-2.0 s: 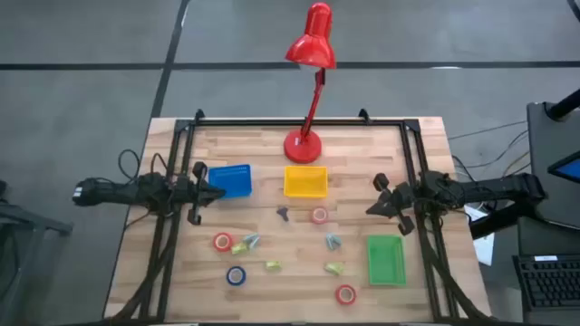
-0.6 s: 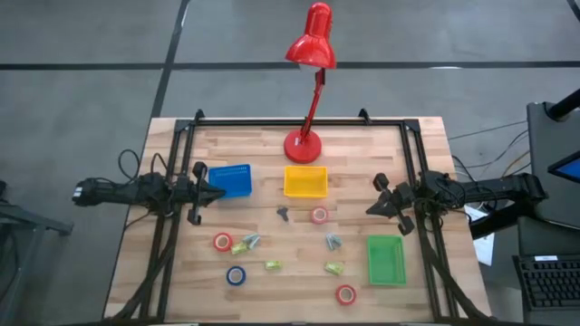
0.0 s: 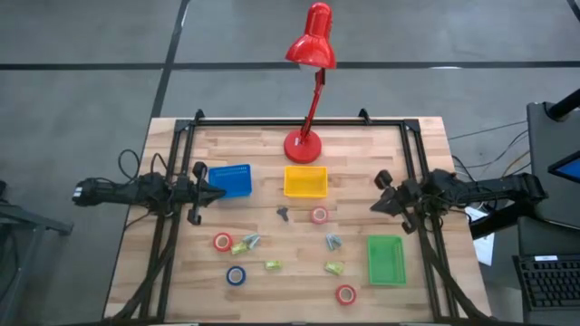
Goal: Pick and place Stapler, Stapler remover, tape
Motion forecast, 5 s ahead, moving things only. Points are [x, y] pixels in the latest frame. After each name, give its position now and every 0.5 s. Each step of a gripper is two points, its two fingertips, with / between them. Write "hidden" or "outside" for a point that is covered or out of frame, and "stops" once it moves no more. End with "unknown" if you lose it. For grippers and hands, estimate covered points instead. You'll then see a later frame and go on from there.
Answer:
pinkish red tape roll: [319, 216] [319, 216] [319, 216] [319, 216] [319, 216] [319, 216] [324, 219] [330, 223] [351, 237] [376, 254] [390, 261]
robot's right gripper: [371, 208]/[371, 208] [363, 197]/[363, 197] [344, 199]/[344, 198] [326, 218]/[324, 208] [319, 231]/[317, 221] [317, 227]/[317, 218] [319, 224]/[319, 221] [328, 231]/[327, 229] [362, 254]/[362, 252] [387, 272]/[386, 270] [391, 270]/[390, 268]

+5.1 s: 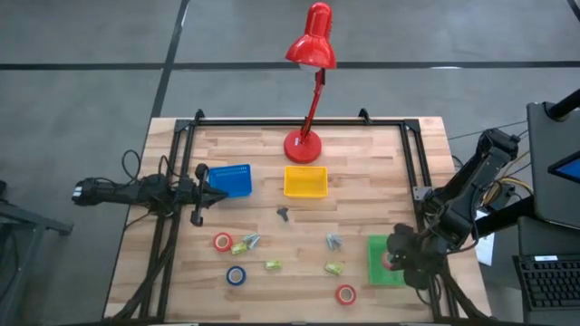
pinkish red tape roll: [390, 260] [389, 260] [388, 260] [385, 264] [381, 268] [379, 272] hidden hidden hidden hidden hidden
red tape roll: [345, 294] [345, 294] [345, 294] [345, 294] [345, 294] [345, 294] [345, 294] [345, 294] [346, 293] [348, 290] [357, 272]
robot's right gripper: [391, 269]/[391, 266] [390, 269]/[389, 266] [390, 269]/[389, 266] [391, 268]/[391, 261] [388, 273]/[387, 264] [365, 279]/[363, 270] [351, 294]/[348, 281] [345, 292]/[342, 279] [344, 290]/[342, 281] [344, 285]/[344, 284] [353, 267]/[353, 264]

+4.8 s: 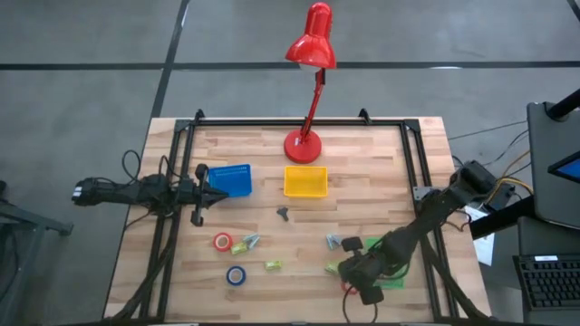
red tape roll: [351, 285] [367, 253] [379, 253] [379, 253] [377, 253] hidden hidden hidden hidden hidden [377, 253]
robot's right gripper: [348, 278]/[347, 276] [368, 246]/[368, 244] [382, 247]/[382, 245] [383, 250]/[384, 245] [378, 252]/[379, 244] [352, 269]/[351, 261] [336, 277]/[336, 262] [332, 280]/[331, 264] [334, 275]/[333, 263] [329, 270]/[328, 265] [314, 216]/[314, 210]

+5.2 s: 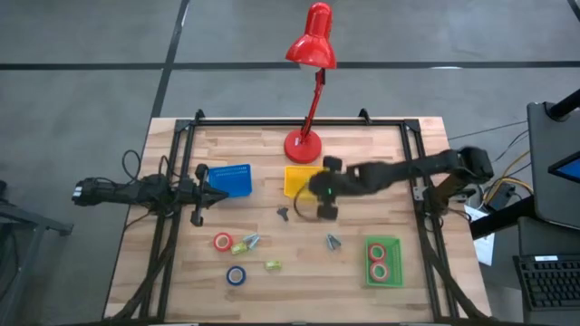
robot's left gripper: [229, 196]/[229, 197] [229, 195]/[229, 197] [229, 195]/[229, 197] [229, 195]/[229, 197] [229, 196]/[229, 197] [229, 195]/[229, 197] [229, 195]/[229, 197] [229, 195]/[229, 197] [222, 178]/[222, 179] [218, 169]/[218, 171] [238, 175]/[239, 185]
robot's right gripper: [314, 192]/[315, 185] [312, 185]/[314, 177] [320, 186]/[320, 183] [341, 178]/[341, 177] [347, 183]/[347, 182] [348, 187]/[348, 186] [352, 181]/[352, 180] stops

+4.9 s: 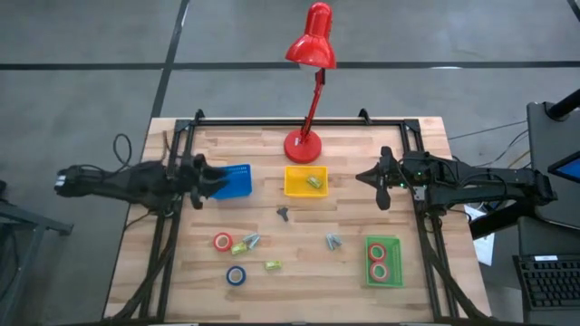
black staple remover: [283, 214] [283, 214] [283, 214] [283, 214] [283, 214] [283, 214] [284, 214] [285, 213] [286, 210] [285, 210] [262, 196]
robot's left gripper: [234, 175]/[235, 184] [255, 188]/[256, 200] [267, 205]/[269, 217] [273, 203]/[279, 211] [275, 210]/[281, 217] [279, 211]/[284, 217] [281, 210]/[283, 213] [282, 211]/[284, 213] [284, 212]/[285, 212] [285, 215]/[285, 215] [262, 199]/[262, 199]

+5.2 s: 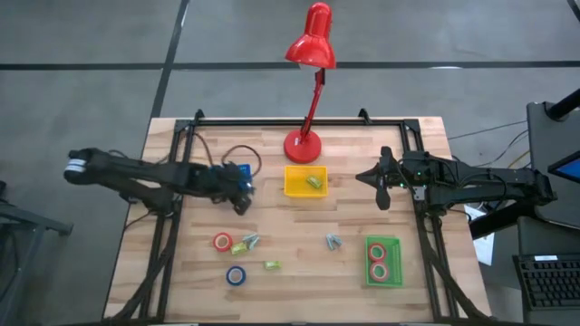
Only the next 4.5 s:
robot's left gripper: [245, 189]/[245, 189] [218, 176]/[218, 176] [218, 182]/[218, 182] [218, 180]/[223, 183] [229, 183]/[235, 188] [243, 210]/[245, 218] [246, 222]/[249, 229] [246, 226]/[249, 233] [243, 231]/[247, 238] [246, 234]/[247, 237]

